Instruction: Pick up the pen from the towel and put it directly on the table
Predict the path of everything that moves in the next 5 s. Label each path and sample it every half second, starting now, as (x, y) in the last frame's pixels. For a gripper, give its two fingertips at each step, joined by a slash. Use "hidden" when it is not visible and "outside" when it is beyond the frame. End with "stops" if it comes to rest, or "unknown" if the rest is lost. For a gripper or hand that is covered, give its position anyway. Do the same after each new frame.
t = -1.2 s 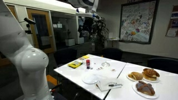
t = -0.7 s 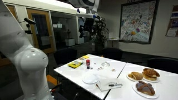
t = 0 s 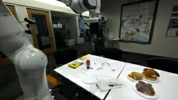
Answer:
gripper: (99, 42)/(90, 41) (110, 50)/(101, 48) (111, 55)/(104, 51) (113, 56)/(106, 52) (118, 64)/(112, 58) (119, 73)/(114, 66) (116, 77)/(111, 70) (116, 82)/(112, 75) (115, 84)/(112, 77) (113, 86)/(111, 81) (113, 87)/(111, 82)

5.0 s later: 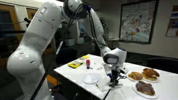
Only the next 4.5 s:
black and gray marker pen: (115, 85) (116, 86) (116, 86) (116, 86) (116, 86) (116, 82) (113, 77) (109, 72) (107, 71) (106, 74)
gripper: (113, 87)/(111, 82) (112, 87)/(112, 85) (113, 87)/(112, 85) (113, 87)/(112, 85) (112, 87)/(112, 86) (113, 84)/(112, 83) (111, 78)/(110, 77) (107, 74)/(106, 73) (107, 72)/(106, 71) (106, 74)/(104, 73)

